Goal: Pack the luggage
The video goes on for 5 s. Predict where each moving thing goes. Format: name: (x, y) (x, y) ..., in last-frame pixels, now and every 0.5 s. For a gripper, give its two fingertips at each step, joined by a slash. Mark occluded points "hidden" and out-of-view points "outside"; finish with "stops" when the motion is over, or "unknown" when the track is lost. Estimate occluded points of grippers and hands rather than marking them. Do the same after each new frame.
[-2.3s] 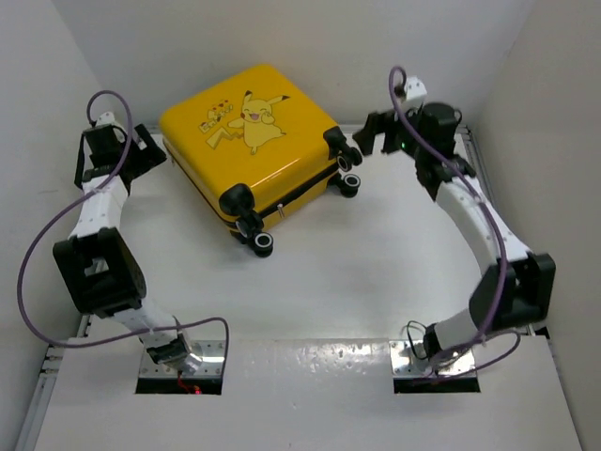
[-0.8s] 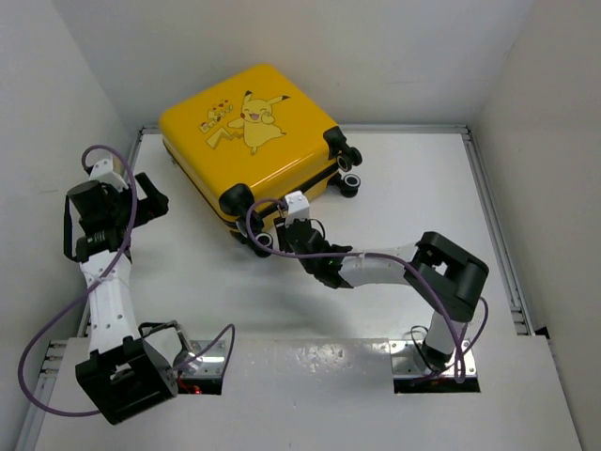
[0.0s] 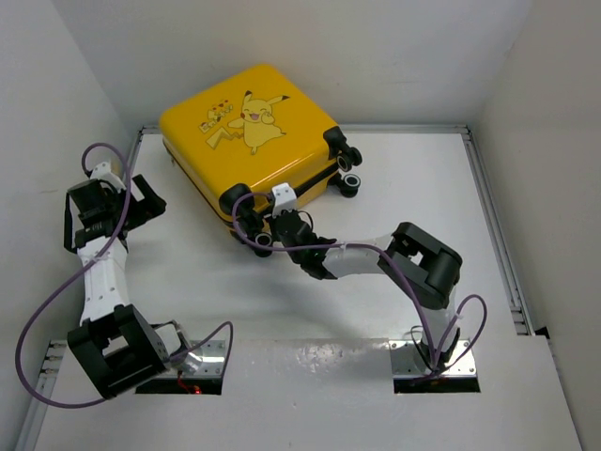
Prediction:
robot's left gripper: (134, 214)/(162, 201) (144, 210)/(170, 201) (148, 215)/(174, 207) (146, 216)/(173, 208) (145, 217)/(172, 208) (146, 216)/(172, 208) (151, 220)/(175, 212) (152, 221)/(175, 213) (152, 221)/(176, 214) (161, 216)/(184, 214) (161, 216)/(184, 215)
robot's right gripper: (275, 212)/(275, 212) (294, 202)/(294, 202) (274, 226)/(288, 220) (274, 218)/(288, 212) (277, 212)/(277, 212) (284, 215)/(284, 214) (290, 215)/(291, 215) (313, 209)/(317, 212) (316, 210)/(325, 212) (304, 214)/(313, 208) (294, 212)/(302, 206)

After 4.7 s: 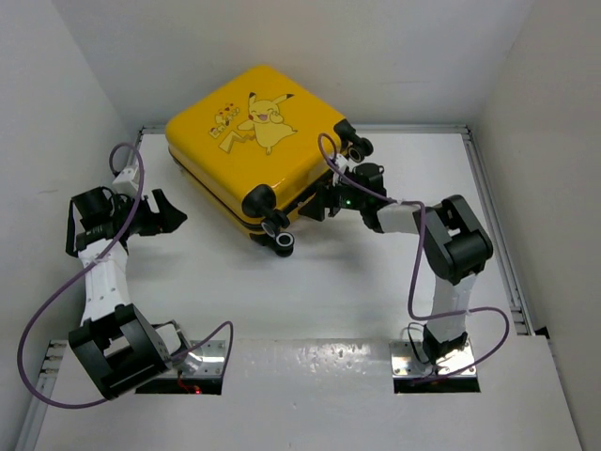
yellow Pikachu suitcase: (264, 153) (263, 153) (262, 153) (262, 153) (258, 154) (251, 156) (251, 155) (246, 153) (239, 151) stops
robot's left gripper: (162, 216)/(185, 215) (160, 215)/(184, 215) (161, 217)/(184, 215) (162, 219)/(185, 217) (206, 212)/(228, 214) (223, 222)/(247, 210) (226, 220)/(237, 210) (215, 217)/(227, 206) (193, 209)/(203, 198) stops
robot's right gripper: (300, 210)/(308, 203) (294, 212)/(299, 207) (293, 210)/(297, 207) (294, 208)/(294, 208) (285, 216)/(285, 216) (261, 220)/(261, 220) (259, 218)/(259, 218) (282, 209)/(282, 209) (328, 199)/(328, 199) (259, 228)/(267, 222) (249, 220)/(259, 215)

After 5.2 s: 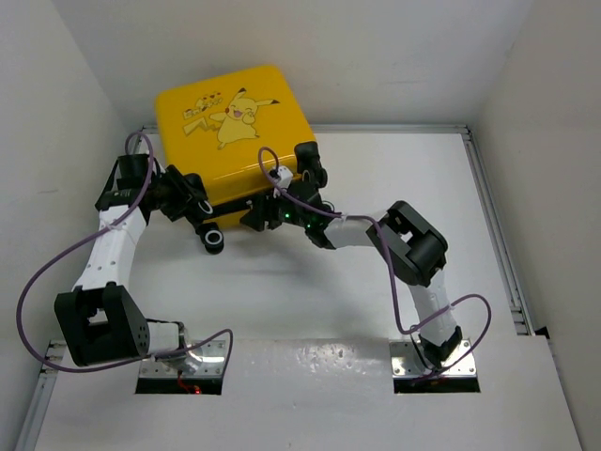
robot's right gripper: (244, 217)/(254, 212) (242, 201)/(247, 200) (247, 200)/(257, 201) (262, 227)/(273, 229) (267, 233)/(278, 232) (257, 205)/(270, 202) (255, 206)/(264, 204) (250, 205)/(256, 204) (251, 205)/(254, 205) (254, 204)/(258, 203) (256, 214)/(270, 215)

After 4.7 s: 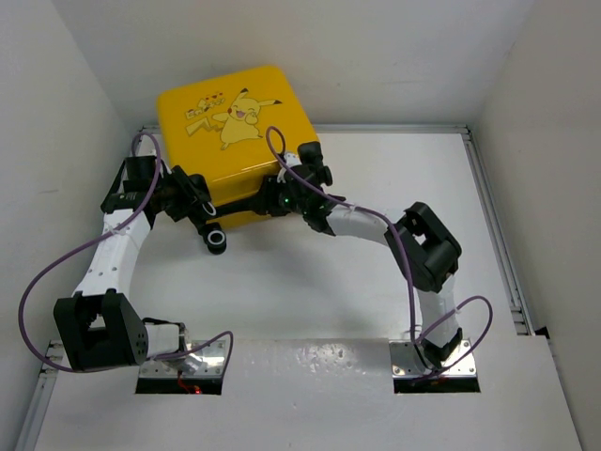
robot's right gripper: (252, 205)/(262, 205) (267, 236)/(279, 237) (253, 229)/(268, 232) (254, 220)/(266, 222) (252, 216)/(264, 218) (252, 213)/(260, 214) (247, 206)/(256, 207) (251, 205)/(251, 205) (241, 212)/(241, 212) (261, 208)/(261, 208) (308, 197)/(308, 197)

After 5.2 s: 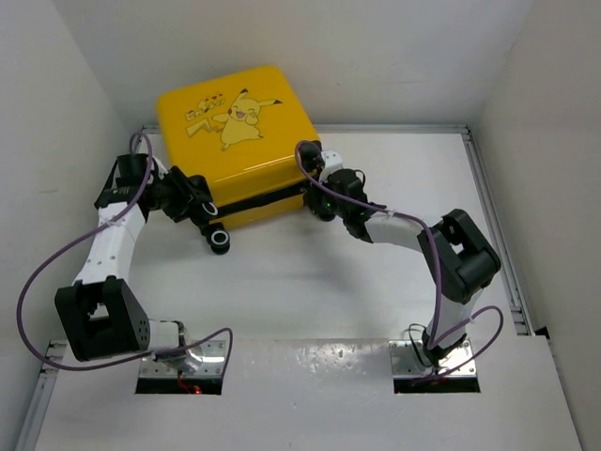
yellow Pikachu suitcase: (239, 151) (241, 149) (243, 149) (238, 148) (237, 148) (237, 148) (237, 148) (236, 148) (228, 148) (210, 147) (211, 146)
robot's left gripper: (196, 208)/(205, 198) (201, 206)/(208, 195) (205, 206)/(212, 195) (193, 201)/(200, 190) (189, 201)/(198, 192) (189, 205)/(203, 199) (184, 199)/(212, 197) (179, 189)/(210, 188) (178, 157)/(212, 163) (214, 188)/(243, 198) (240, 196)/(270, 201)
robot's right gripper: (310, 194)/(310, 194) (312, 193)/(312, 193) (326, 186)/(326, 186) (330, 183)/(330, 183) (331, 156)/(331, 156) (312, 119)/(312, 119) (324, 155)/(337, 160) (320, 172)/(330, 177) (301, 186)/(308, 190) (277, 259)/(287, 261) (333, 210)/(347, 215)

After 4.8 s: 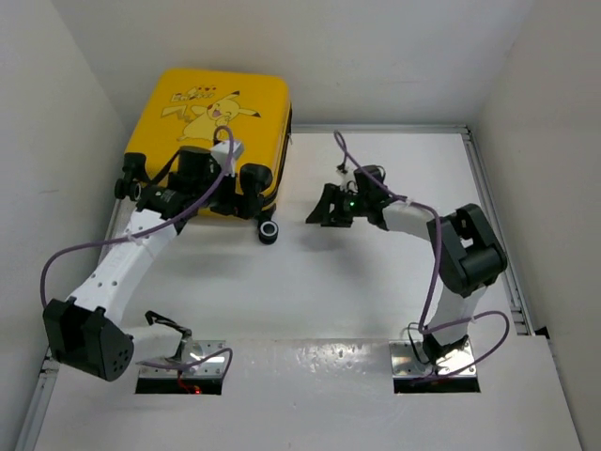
yellow Pikachu suitcase: (210, 147) (211, 145) (213, 145) (240, 169) (255, 185) (261, 188) (261, 186) (259, 184) (255, 175) (248, 161) (243, 152)
robot's left gripper: (231, 198)/(260, 206) (245, 190)/(276, 194) (259, 190)/(275, 194) (273, 234)/(286, 246) (236, 261)/(246, 276) (241, 250)/(253, 261) (242, 251)/(253, 261) (240, 248)/(251, 258) (220, 238)/(233, 246) (191, 210)/(208, 216) (189, 216)/(205, 220)
robot's right gripper: (308, 221)/(320, 224) (341, 207)/(355, 213) (353, 209)/(366, 214) (355, 217)/(369, 219) (352, 229)/(366, 223) (339, 235)/(349, 229) (330, 219)/(338, 214) (330, 214)/(330, 214) (341, 201)/(341, 201) (347, 167)/(347, 167) (332, 135)/(332, 135)

